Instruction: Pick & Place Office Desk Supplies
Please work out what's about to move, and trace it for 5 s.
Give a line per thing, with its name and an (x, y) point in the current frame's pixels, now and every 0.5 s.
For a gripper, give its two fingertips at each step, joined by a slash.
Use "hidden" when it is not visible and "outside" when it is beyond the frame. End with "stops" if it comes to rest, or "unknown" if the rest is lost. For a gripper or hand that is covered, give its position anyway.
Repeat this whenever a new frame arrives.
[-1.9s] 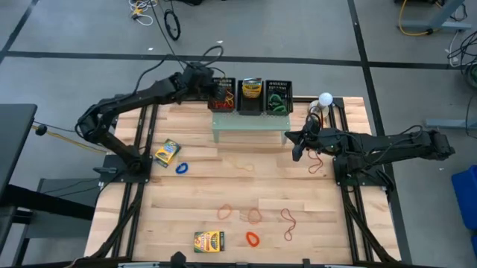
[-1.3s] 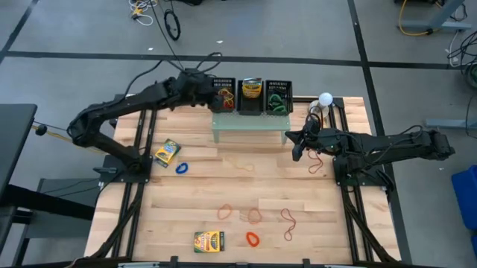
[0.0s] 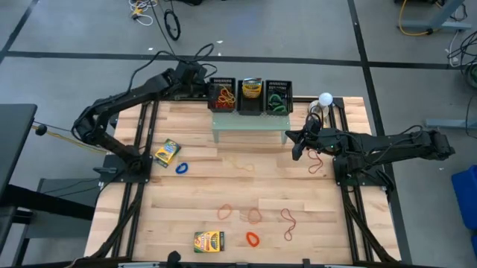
robot's left gripper: (217, 91)/(218, 91) (218, 88)/(222, 90) (207, 77)/(215, 83) (214, 83)/(219, 93) (218, 92)/(220, 103) (203, 167)/(203, 168) (199, 217)/(199, 221) (208, 228)/(209, 235) (213, 235)/(214, 240) (214, 232)/(214, 238) (212, 231)/(213, 236)

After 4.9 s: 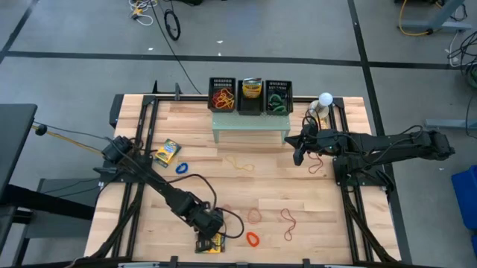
yellow crayon box: (210, 243) (212, 244) (216, 236) (216, 236) (218, 238) (219, 239) (225, 228) (227, 221) stops
robot's left gripper: (212, 231)/(212, 237) (214, 234)/(214, 234) (215, 220)/(215, 220) (208, 218)/(209, 222) (217, 225)/(218, 234) (219, 232)/(219, 233) (221, 220)/(221, 220) (225, 203)/(225, 203) (217, 214)/(217, 214) (202, 213)/(201, 213) (201, 213)/(201, 213)
robot's right gripper: (285, 139)/(285, 139) (285, 139)/(285, 139) (285, 139)/(285, 139) (284, 139)/(285, 139) (285, 139)/(285, 139) (284, 140)/(284, 140) (284, 140)/(284, 140) (283, 143)/(283, 143) (271, 178)/(273, 175) (237, 208)/(243, 201) (231, 216)/(235, 212)

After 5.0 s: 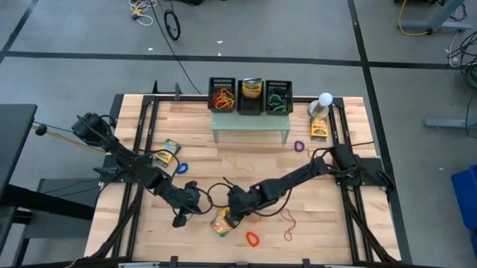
yellow crayon box: (226, 220) (225, 214) (233, 189) (240, 168) (243, 170) (241, 173) (240, 173) (240, 172) (240, 173) hidden hidden
orange rubber band: (224, 212) hidden (226, 191) stops
robot's left gripper: (201, 213)/(201, 213) (203, 197)/(203, 197) (206, 183)/(206, 187) (209, 170)/(209, 178) (208, 168)/(209, 176) (207, 169)/(208, 176) (207, 169)/(208, 176) (207, 169)/(208, 176) (207, 172)/(207, 178) (211, 159)/(211, 159) (205, 153)/(205, 153)
robot's right gripper: (231, 216)/(235, 212) (232, 207)/(233, 207) (241, 182)/(241, 182) (244, 161)/(244, 161) (244, 169)/(244, 169) (241, 174)/(241, 173) (239, 180)/(239, 176) (238, 182)/(238, 174) (237, 182)/(240, 172) (242, 180)/(244, 172) (237, 176)/(240, 164)

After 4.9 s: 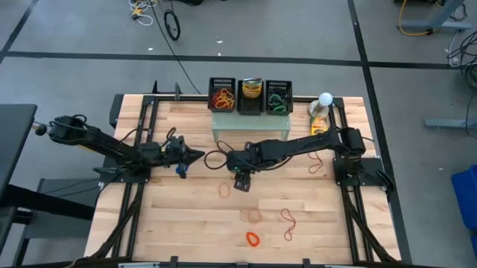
yellow crayon box: hidden hidden (247, 117) (251, 97) (251, 91) (251, 100) (252, 108) (258, 135) (255, 129) (252, 104) (249, 101)
yellow crayon box: (252, 89) (252, 89) hidden (248, 92) (248, 92) (248, 99) (248, 106) stops
robot's right gripper: (237, 176)/(241, 164) (238, 176)/(240, 170) (243, 135)/(243, 130) (255, 95)/(256, 91) (251, 87)/(252, 82) (254, 103)/(254, 98) (251, 110)/(252, 105) (260, 134)/(261, 130) (260, 146)/(261, 142) (251, 96)/(252, 91) (249, 91)/(251, 86)

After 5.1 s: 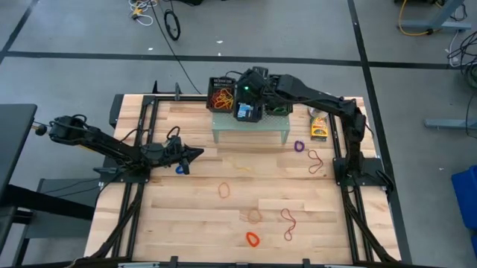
robot's left gripper: (204, 150)/(204, 151) (204, 150)/(204, 151) (204, 150)/(204, 151) (204, 151)/(204, 151) (203, 148)/(204, 148) (211, 140)/(211, 140) (202, 153)/(202, 153) (184, 172)/(185, 173) (185, 170)/(188, 174) (196, 172)/(196, 172) (224, 161)/(224, 161)
robot's right gripper: (249, 94)/(250, 89) (249, 94)/(250, 89) (250, 103)/(251, 90) (249, 105)/(251, 93) (249, 102)/(250, 101) (254, 108)/(254, 107) (273, 115)/(273, 115) (274, 118)/(274, 118) (274, 118)/(274, 118) (272, 121)/(272, 121) (261, 139)/(262, 135)

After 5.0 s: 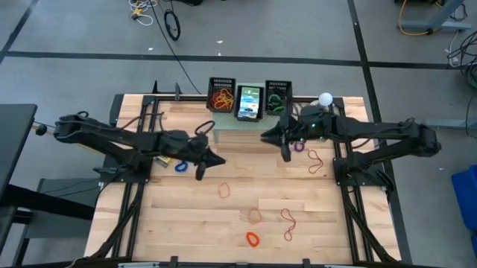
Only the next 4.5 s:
blue hair tie: (181, 166) (181, 166) hidden hidden (225, 143) (235, 141) (248, 130) (261, 115) (274, 101) (279, 95)
robot's left gripper: (224, 161)/(224, 161) (201, 164)/(202, 165) (179, 162)/(184, 166) (183, 163)/(184, 163) (222, 145)/(222, 145) (237, 135)/(237, 136) (242, 137)/(242, 137) (233, 127)/(236, 131) (230, 131)/(230, 131) (228, 139)/(228, 139)
robot's right gripper: (261, 139)/(262, 135) (256, 153)/(257, 145) (255, 152)/(255, 143) (255, 151)/(256, 142) (253, 157)/(257, 151) (239, 148)/(244, 145) (240, 139)/(243, 137) (256, 124)/(256, 124) (278, 94)/(279, 94) (281, 90)/(288, 89)

